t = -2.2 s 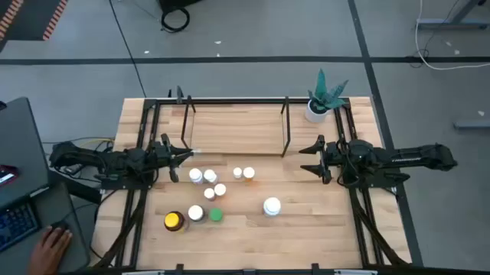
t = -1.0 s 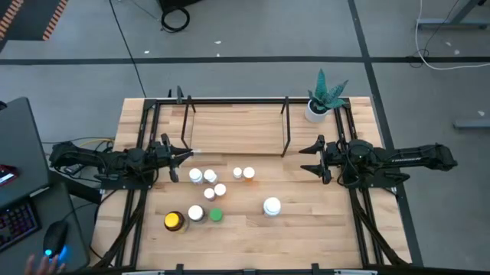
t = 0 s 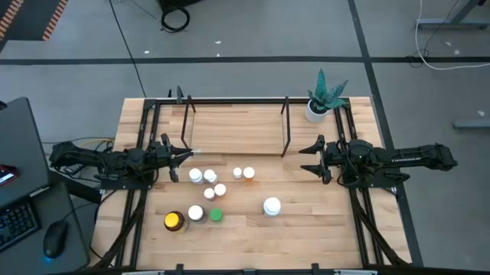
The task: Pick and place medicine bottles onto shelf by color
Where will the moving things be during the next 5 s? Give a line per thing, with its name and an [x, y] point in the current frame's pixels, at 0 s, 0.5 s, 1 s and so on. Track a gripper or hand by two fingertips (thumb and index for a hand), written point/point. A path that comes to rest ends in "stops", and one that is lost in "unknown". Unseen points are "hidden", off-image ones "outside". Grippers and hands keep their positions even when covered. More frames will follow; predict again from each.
robot's left gripper: [193, 150]/[194, 152] [193, 150]/[194, 152] [193, 150]/[194, 152] [193, 150]/[193, 151] [184, 133]/[185, 135] [200, 161]/[200, 161] [197, 162]/[197, 167] [194, 166]/[195, 175] [196, 166]/[197, 181] [197, 168]/[196, 184] [196, 173]/[196, 183]

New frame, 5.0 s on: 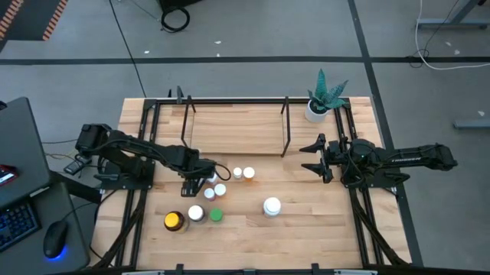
slim white medicine bottle: [197, 176] hidden hidden hidden [207, 115] stops
robot's left gripper: [196, 173]/[196, 183] [193, 164]/[193, 175] [206, 136]/[208, 147] [216, 116]/[217, 126] [204, 111]/[206, 122] [203, 108]/[205, 122] [205, 104]/[208, 118] [220, 135]/[220, 149] [254, 172]/[251, 186] [274, 191]/[271, 211] [279, 196]/[277, 217]

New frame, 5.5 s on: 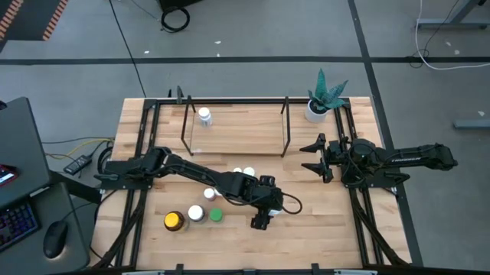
large white medicine bottle: [272, 207] [270, 197] [256, 165] [225, 139] [212, 133] [207, 133] [200, 136] [199, 139] [201, 137] [203, 134] [203, 134]
robot's left gripper: [276, 198]/[274, 216] [273, 191]/[272, 204] [258, 157]/[260, 170] [220, 132]/[227, 143] [209, 125]/[217, 134] [206, 127]/[215, 136] [200, 125]/[210, 135] [198, 121]/[208, 131] [203, 115]/[213, 126] [209, 177]/[212, 190] [204, 203]/[207, 215]

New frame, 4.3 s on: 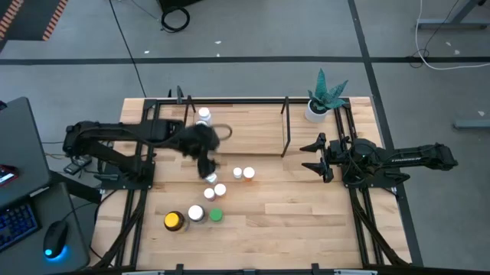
dark bottle with white cap: [197, 215] hidden hidden hidden hidden hidden hidden [229, 152] [229, 137] [230, 119] [227, 108]
robot's left gripper: [217, 152]/[221, 165] [207, 195]/[210, 208] [198, 208]/[202, 221] [194, 207]/[201, 225] [195, 209]/[201, 224] [194, 203]/[199, 218] [199, 182]/[204, 198] [218, 150]/[221, 166] [227, 119]/[230, 133] [233, 102]/[235, 115] [223, 105]/[227, 117]

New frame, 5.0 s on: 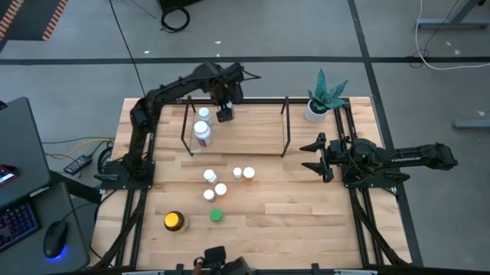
dark bottle with white cap: [227, 108] [225, 112] [233, 114] [237, 116] [240, 119] [228, 117] [228, 119] [228, 119] [228, 119] [224, 119] [224, 119]
human hand: [200, 260]/[240, 258] [198, 264]/[240, 259] [206, 264]/[246, 260] outside outside [201, 270]/[247, 266] [202, 267]/[245, 269] [211, 264]/[232, 270] [215, 257]/[234, 266] [209, 260]/[227, 268] outside
robot's left gripper: [223, 105]/[227, 117] [222, 109]/[225, 121] [228, 107]/[232, 119] [237, 112]/[240, 124] [235, 113]/[238, 125] [224, 113]/[228, 125] [222, 112]/[227, 126] [233, 98]/[239, 114] [235, 98]/[240, 114] [228, 100]/[234, 116] [240, 96]/[244, 111]

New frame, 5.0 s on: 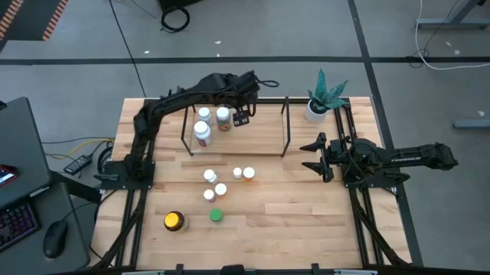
robot's left gripper: [240, 96]/[244, 111] [235, 126]/[235, 141] [225, 165]/[225, 179] [204, 200]/[208, 212] [179, 207]/[189, 225] [171, 211]/[181, 228] [168, 208]/[178, 224] [168, 180]/[177, 193] [164, 200]/[172, 212] [165, 207]/[176, 223] [169, 213]/[179, 230]

